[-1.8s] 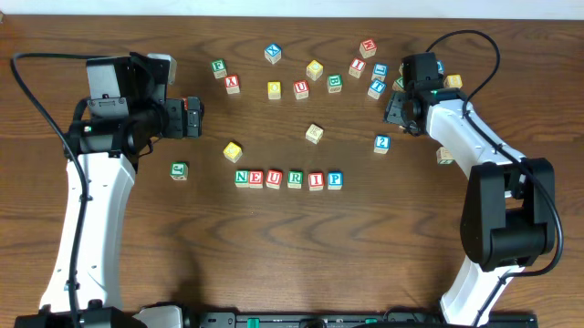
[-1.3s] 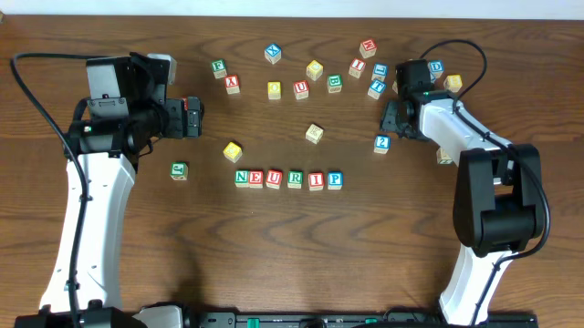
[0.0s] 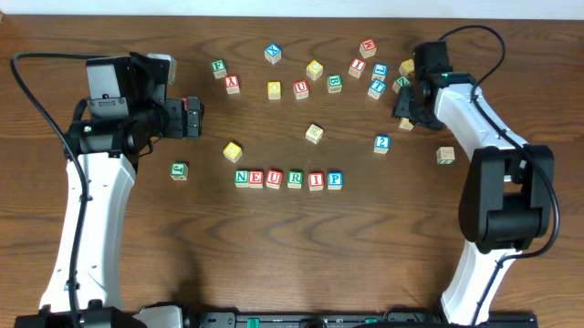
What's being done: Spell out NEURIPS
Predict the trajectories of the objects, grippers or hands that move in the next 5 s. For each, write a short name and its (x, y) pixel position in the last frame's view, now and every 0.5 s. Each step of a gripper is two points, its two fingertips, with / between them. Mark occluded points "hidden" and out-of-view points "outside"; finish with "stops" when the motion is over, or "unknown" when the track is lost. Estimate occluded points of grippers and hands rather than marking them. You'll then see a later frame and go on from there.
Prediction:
yellow S block: (406, 122) (406, 122) (406, 122) (404, 121) (403, 121) (402, 121) (402, 121) (403, 109) (385, 104) hidden hidden
robot's right gripper: (402, 111)/(427, 120) (393, 115)/(417, 122) (396, 116)/(414, 122) (399, 117)/(411, 121) (400, 118)/(410, 121) (401, 118)/(409, 121) (401, 118)/(409, 121) (403, 106)/(411, 109) (390, 97)/(398, 99) (363, 103)/(371, 104) (349, 111)/(358, 111)

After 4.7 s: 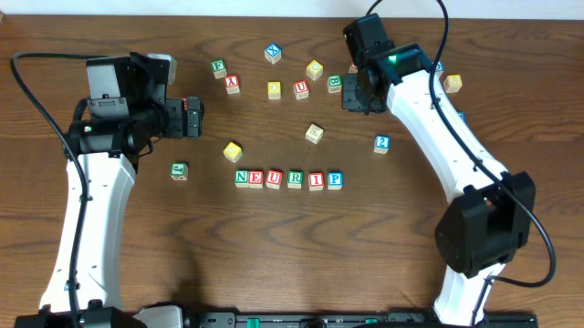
robot's right gripper: (358, 101)/(367, 102) (344, 130)/(353, 129) (355, 156)/(364, 156) (348, 181)/(357, 182) (350, 186)/(359, 187) (349, 182)/(357, 183) (351, 187)/(359, 188) (353, 180)/(361, 181) stops

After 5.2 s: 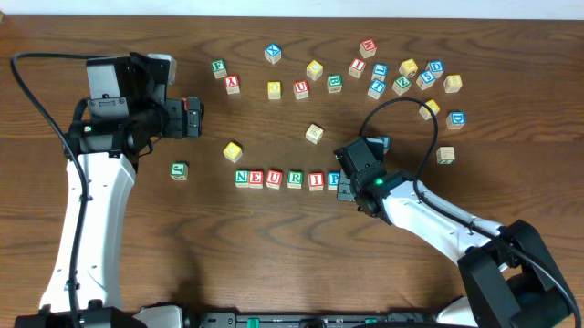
robot's right gripper: (353, 182)/(361, 184) (351, 181)/(359, 182) (350, 181)/(358, 183) (350, 181)/(358, 183) (350, 181)/(358, 183) (347, 182)/(361, 184) (346, 182)/(363, 185) (345, 182)/(363, 185) (347, 184)/(364, 186) (347, 183)/(365, 186) (348, 167)/(366, 170)

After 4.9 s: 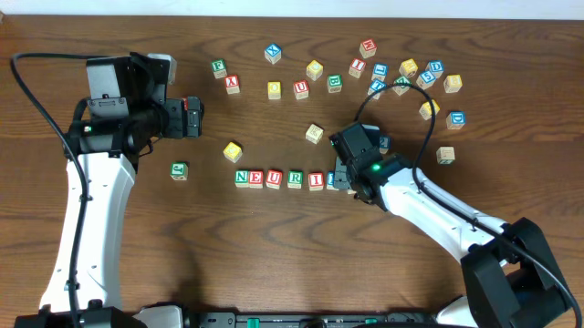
robot's right gripper: (345, 170)/(362, 172) (364, 167)/(378, 168) (379, 189)/(391, 190) (359, 197)/(372, 198) (355, 207)/(367, 209) (355, 205)/(368, 207) (357, 204)/(370, 206) (357, 201)/(370, 204) (358, 195)/(371, 197) stops

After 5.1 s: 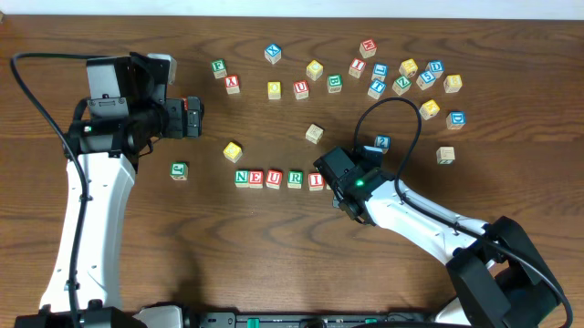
robot's right gripper: (356, 192)/(369, 194) (357, 191)/(368, 194) (356, 191)/(367, 193) (363, 203)/(374, 205) (375, 196)/(386, 198) (367, 178)/(378, 180) (366, 180)/(376, 183) (364, 180)/(374, 183) (362, 179)/(372, 181) (363, 179)/(373, 181) (372, 173)/(382, 176)

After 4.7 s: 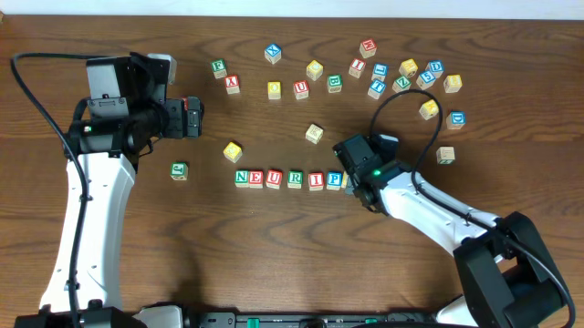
yellow S block: (349, 180) (349, 180) (349, 180) (348, 180) (346, 180) (344, 180) (342, 180) (337, 180) stops
blue P block: (334, 180) (334, 180) (334, 180) (333, 180) (332, 181) (330, 181) (328, 181) (323, 182) stops
robot's right gripper: (370, 178)/(381, 181) (368, 170)/(378, 173) (365, 172)/(374, 175) (361, 173)/(370, 176) (358, 174)/(368, 176) (357, 174)/(366, 176) (355, 174)/(363, 176) (347, 174)/(356, 176) (349, 177)/(359, 179) (370, 182)/(380, 184) (373, 185)/(384, 188)

